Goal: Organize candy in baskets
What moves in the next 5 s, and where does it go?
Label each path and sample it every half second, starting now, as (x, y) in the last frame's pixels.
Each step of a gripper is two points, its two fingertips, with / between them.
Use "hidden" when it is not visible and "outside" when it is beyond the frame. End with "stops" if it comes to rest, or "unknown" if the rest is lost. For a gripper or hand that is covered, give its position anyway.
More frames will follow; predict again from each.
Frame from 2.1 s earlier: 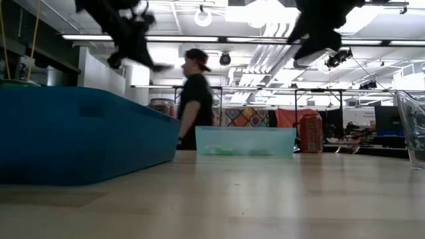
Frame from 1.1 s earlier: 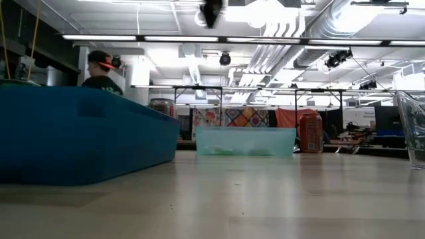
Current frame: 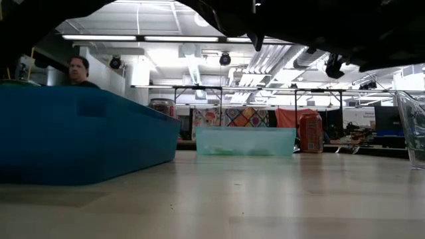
robot's left gripper: outside (354, 57)/(372, 46) (235, 50)/(243, 38) (142, 14)/outside outside outside outside outside outside outside outside

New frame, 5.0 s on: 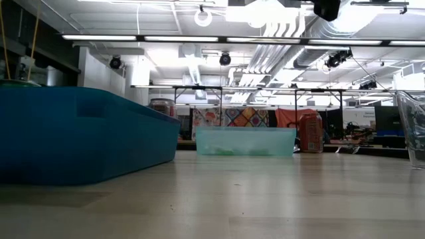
robot's right gripper: outside outside outside/(293, 7) outside/(296, 13) outside/(297, 14) outside/(297, 13) outside outside outside outside outside

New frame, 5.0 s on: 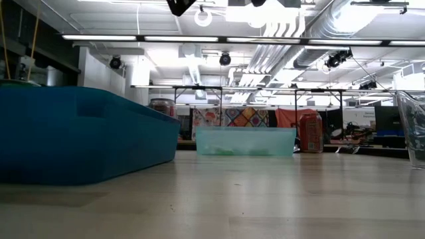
robot's left gripper: outside (169, 26)/(167, 8) (176, 4)/outside outside outside outside outside outside outside stops
robot's right gripper: outside outside outside outside outside outside outside outside (379, 78)/(377, 78) outside outside

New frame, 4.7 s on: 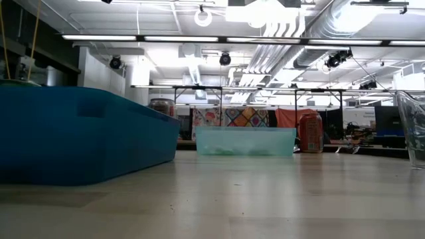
robot's left gripper: outside outside outside outside outside outside outside outside outside outside (80, 52)/(80, 49)
robot's right gripper: outside outside outside outside outside (422, 25)/(424, 50) (423, 24)/(424, 50) (423, 24)/(424, 50) (422, 23)/(424, 49) stops

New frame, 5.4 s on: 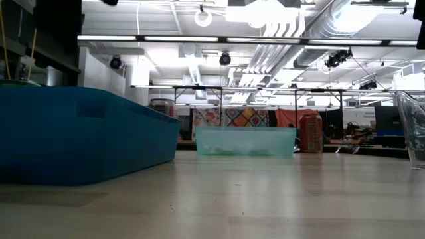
robot's left gripper: (74, 55)/(77, 39) outside outside outside outside outside outside outside outside outside outside
robot's right gripper: (424, 18)/outside outside/(371, 12) outside/(331, 16) outside/(326, 20) outside/(327, 21) outside/(327, 22) outside/(327, 22) outside/(325, 13) outside outside outside

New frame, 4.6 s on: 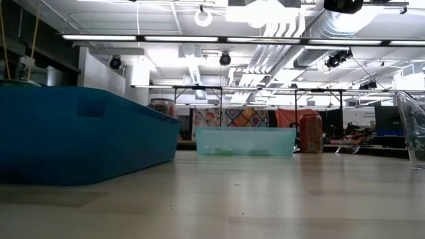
robot's left gripper: outside outside outside outside outside (186, 20)/(185, 4) (164, 21)/(163, 1) (166, 18)/outside outside outside outside
robot's right gripper: outside outside outside outside/(236, 6) outside outside outside outside outside outside outside

